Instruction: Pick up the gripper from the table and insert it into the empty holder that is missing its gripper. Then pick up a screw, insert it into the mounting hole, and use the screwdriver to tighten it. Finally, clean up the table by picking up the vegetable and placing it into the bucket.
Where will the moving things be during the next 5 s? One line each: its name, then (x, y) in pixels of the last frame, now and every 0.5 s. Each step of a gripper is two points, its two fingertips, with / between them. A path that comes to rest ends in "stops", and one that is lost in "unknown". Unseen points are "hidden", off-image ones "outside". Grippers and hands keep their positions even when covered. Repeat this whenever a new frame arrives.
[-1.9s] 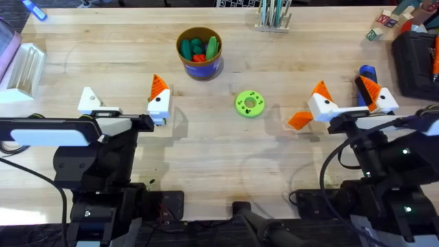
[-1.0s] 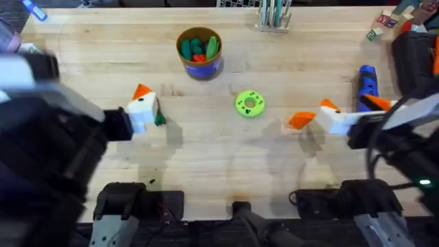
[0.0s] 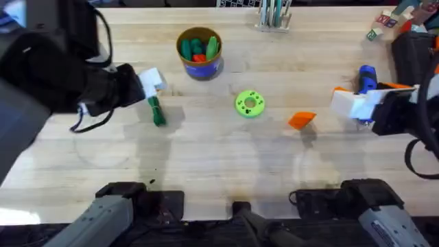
left gripper: (129, 78)/(165, 89) (142, 91)/(173, 107) (177, 81)/(226, 86) (189, 58)/(249, 55) (186, 53)/(252, 53) (161, 75)/(228, 93) (161, 84)/(224, 106) (167, 89)/(226, 113) (171, 91)/(229, 118) (185, 97)/(237, 135) (196, 102)/(243, 148)
right gripper: (335, 88)/(374, 84) (335, 88)/(374, 84) (335, 88)/(374, 84) (335, 88)/(374, 84) (335, 88)/(374, 84) (335, 88)/(374, 84) (335, 88)/(374, 84) (335, 88)/(374, 84) (334, 86)/(372, 82) (306, 107)/(339, 95) (289, 123)/(311, 107)

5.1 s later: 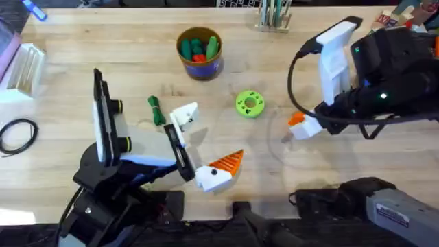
orange gripper finger: (301, 120) (300, 119) (288, 91) (261, 102) (241, 112) (240, 105) (245, 103) (247, 114) (231, 120) (221, 121) (213, 119)
right gripper: (289, 123)/(309, 108) (296, 119)/(302, 113) (291, 90)/(295, 84) (261, 98)/(266, 103) (243, 107)/(248, 113) (241, 100)/(247, 108) (248, 99)/(253, 107) (251, 113)/(253, 121) (235, 117)/(238, 126) (225, 117)/(229, 126) (217, 114)/(222, 123)

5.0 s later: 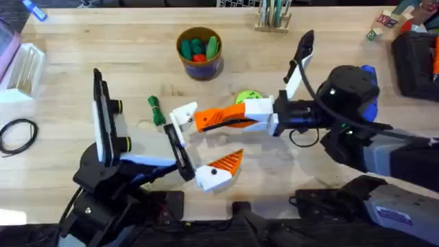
orange gripper finger: (213, 119) (204, 117) (198, 112) (187, 106) (187, 105) (192, 109) (199, 115) stops
left gripper: (196, 102)/(243, 149) (189, 98)/(239, 141) (192, 99)/(241, 143) (181, 95)/(233, 128) (201, 96)/(232, 127) (214, 101)/(235, 134) (221, 110)/(242, 147) (222, 112)/(243, 150) stops
right gripper: (217, 114)/(222, 123) (209, 111)/(213, 120) (202, 106)/(206, 116) (182, 99)/(190, 109) (181, 98)/(189, 108) (182, 101)/(192, 109) (183, 105)/(198, 112) (210, 58)/(216, 75) (233, 61)/(251, 73) (236, 101)/(254, 103) (242, 112)/(251, 112)

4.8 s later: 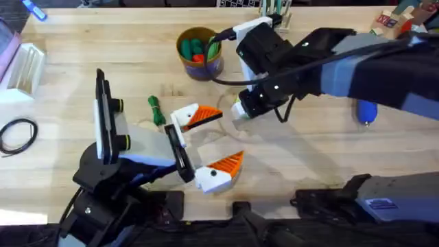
right gripper: (241, 112)/(251, 112) (244, 111)/(250, 112) (246, 108)/(250, 109) (249, 97)/(252, 99) (227, 79)/(231, 82) (201, 86)/(205, 89) (191, 102)/(194, 105) (186, 109)/(190, 112) stops

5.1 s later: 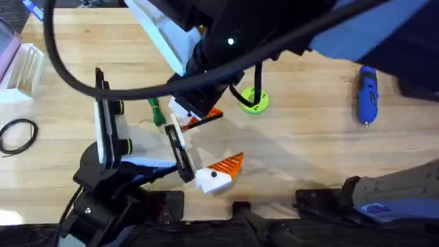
orange gripper finger: (201, 117) (201, 117) (201, 117) (201, 117) (201, 117) (201, 117) (204, 120) (209, 129) (213, 134) stops
small black screw: hidden hidden hidden hidden (189, 114) (189, 114) (191, 119) (194, 128) (197, 134) stops
left gripper: (223, 114)/(244, 152) (224, 114)/(244, 153) (223, 114)/(244, 152) (223, 114)/(244, 152) (223, 114)/(244, 152) (223, 114)/(244, 152) (225, 118)/(241, 146) (229, 126)/(236, 138) (232, 130)/(233, 132) stops
right gripper: (186, 112)/(189, 115) (186, 112)/(190, 115) (182, 120)/(193, 111) (180, 114)/(193, 93) (210, 122)/(233, 97) (251, 135)/(283, 112) (263, 155)/(290, 121) (262, 144)/(292, 113) (290, 110)/(320, 88) (334, 76)/(363, 66) (335, 82)/(369, 75)

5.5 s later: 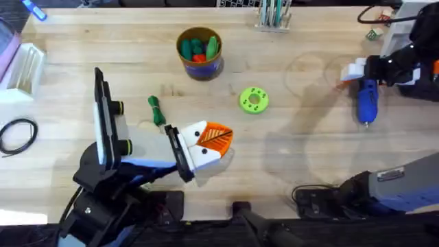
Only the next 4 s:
blue electric screwdriver: (367, 95) (366, 95) (361, 93) (381, 45) (349, 49) (304, 52) (229, 51) (212, 59) (204, 64)
right gripper: (335, 88)/(376, 84) (347, 84)/(375, 87) (353, 78)/(371, 86) (368, 37)/(390, 43) (345, 30)/(369, 27) (306, 27)/(332, 13) (218, 40)/(249, 14) (195, 56)/(227, 27) (190, 59)/(221, 33)

